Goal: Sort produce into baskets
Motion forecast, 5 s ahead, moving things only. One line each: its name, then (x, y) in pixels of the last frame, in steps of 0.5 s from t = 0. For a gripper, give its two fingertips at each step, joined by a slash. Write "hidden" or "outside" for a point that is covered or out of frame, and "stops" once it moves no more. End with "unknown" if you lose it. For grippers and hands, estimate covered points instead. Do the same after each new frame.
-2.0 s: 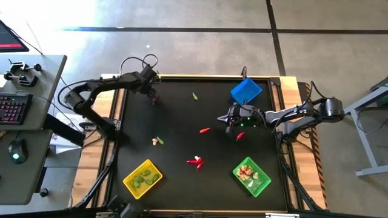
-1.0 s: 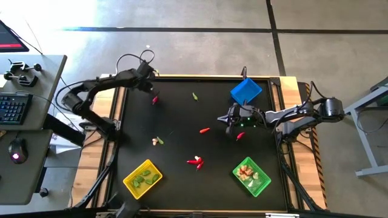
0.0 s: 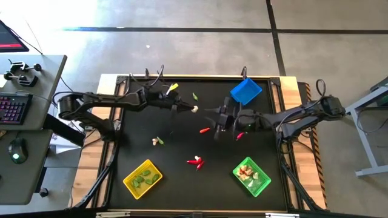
pale garlic clove: (195, 109) (206, 113) (207, 111) hidden hidden hidden hidden hidden hidden (253, 188) (253, 188)
pinkish garlic clove: (155, 142) (155, 142) (155, 142) (155, 142) (155, 142) (155, 142) hidden hidden hidden (155, 141) (162, 138)
left gripper: (194, 107)/(193, 111) (206, 110)/(204, 114) (207, 109)/(206, 113) (206, 104)/(205, 111) (203, 116)/(201, 122) (195, 126)/(192, 129) (174, 135)/(169, 139) (163, 139)/(158, 144) (160, 138)/(155, 144) (157, 139)/(154, 144) (163, 137)/(161, 140)
right gripper: (204, 109)/(204, 117) (205, 108)/(204, 117) (206, 110)/(206, 113) (210, 126)/(210, 129) (238, 162)/(240, 164) (250, 174)/(253, 177) (248, 176)/(253, 179) (244, 172)/(249, 175) (237, 164)/(243, 168) (233, 159)/(239, 163) (227, 152)/(231, 157)

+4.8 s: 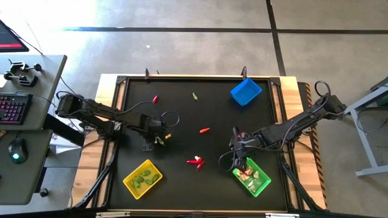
pinkish garlic clove: (155, 141) (172, 135) (188, 125) (199, 126) (201, 123) (200, 121) (200, 120) (200, 121) (201, 121) hidden hidden
left gripper: (156, 139)/(154, 143) (173, 133)/(171, 136) (188, 124)/(187, 127) (199, 124)/(197, 127) (201, 121)/(200, 124) (201, 119)/(200, 122) stops
right gripper: (233, 159)/(239, 163) (218, 141)/(218, 149) (208, 128)/(208, 138) (206, 122)/(205, 131) (203, 118)/(202, 128) (202, 119)/(199, 128) (201, 119)/(199, 128) (201, 118)/(199, 125) (204, 123)/(204, 126) (224, 144)/(225, 147) (246, 173)/(248, 175)

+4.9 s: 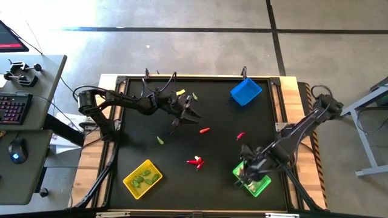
small garlic clove: (198, 159) (198, 159) (198, 159) (198, 159) (198, 159) (199, 157) (204, 154) (206, 153) hidden hidden (261, 180)
left gripper: (202, 117)/(199, 124) (201, 115)/(199, 121) (199, 114)/(198, 119) (196, 115)/(195, 119) (192, 116)/(191, 119) stops
right gripper: (246, 173)/(248, 176) (247, 171)/(250, 174) (241, 168)/(244, 172) (224, 163)/(227, 168) (207, 159)/(209, 165) (199, 155)/(200, 161) (203, 152)/(204, 157) (218, 158)/(219, 161) (250, 175)/(252, 177) (252, 176)/(256, 179) (255, 176)/(259, 180)

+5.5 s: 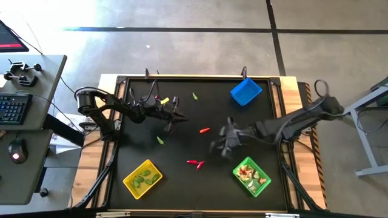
red chili pepper: (193, 162) (193, 162) (193, 162) (190, 161) (199, 140) hidden hidden hidden hidden hidden hidden
left gripper: (189, 119)/(189, 121) (189, 120)/(189, 122) (189, 120)/(189, 122) (189, 120)/(189, 122) (189, 120)/(189, 122) (189, 119)/(189, 121) (189, 108)/(188, 110) (185, 118)/(184, 122) (174, 134)/(170, 139) (165, 139)/(161, 143) (161, 139)/(158, 141)
right gripper: (215, 146)/(218, 152) (202, 148)/(202, 156) (193, 158)/(194, 166) (192, 159)/(192, 163) (199, 139)/(200, 142) (236, 93)/(235, 96) (247, 91)/(244, 93) (247, 91)/(245, 94) (248, 90)/(244, 95) (243, 90)/(239, 95) (234, 90)/(232, 96)

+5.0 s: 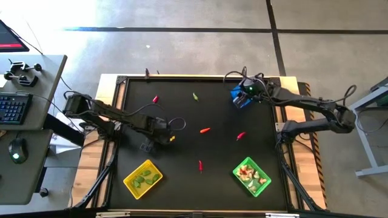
light green chili pepper: hidden (185, 136) (194, 116) (199, 100) (202, 99) hidden hidden hidden hidden (243, 94) (243, 94)
left gripper: (161, 139)/(158, 141) (183, 134)/(182, 137) (193, 117)/(192, 120) (199, 102)/(199, 106) (204, 100)/(203, 104) (205, 99)/(204, 104) (206, 105)/(205, 111) (207, 110)/(206, 116) (207, 111)/(206, 117) (204, 111)/(202, 116) (204, 111)/(202, 116)
right gripper: (234, 90)/(232, 96) (220, 99)/(217, 107) (206, 98)/(205, 107) (198, 95)/(197, 103) (203, 90)/(202, 94) (215, 82)/(213, 85) (230, 87)/(228, 90) (242, 91)/(239, 94) (242, 98)/(238, 103) (234, 124)/(234, 130) (237, 133)/(239, 139)

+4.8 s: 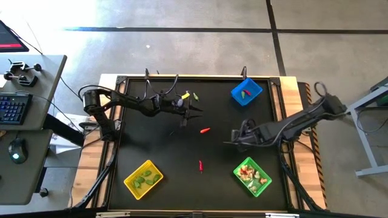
orange-red chili pepper: (205, 130) (205, 130) (205, 130) (205, 130) (205, 130) (205, 130) (205, 130) (207, 129) (213, 126) (235, 107) (245, 96)
left gripper: (204, 111)/(202, 116) (204, 111)/(202, 116) (203, 110)/(202, 116) (202, 117)/(201, 122) (201, 123)/(199, 128) (201, 125)/(200, 130) (203, 128)/(201, 133) (205, 128)/(204, 132) (211, 124)/(210, 128) (234, 106)/(234, 110) (244, 95)/(244, 98)
right gripper: (236, 133)/(238, 140) (239, 134)/(241, 137) (238, 131)/(240, 134) (241, 112)/(240, 115) (243, 93)/(241, 95) (244, 91)/(239, 95) (240, 90)/(236, 95) (234, 93)/(232, 99) (234, 96)/(232, 102) (248, 90)/(246, 96) (250, 88)/(248, 95)

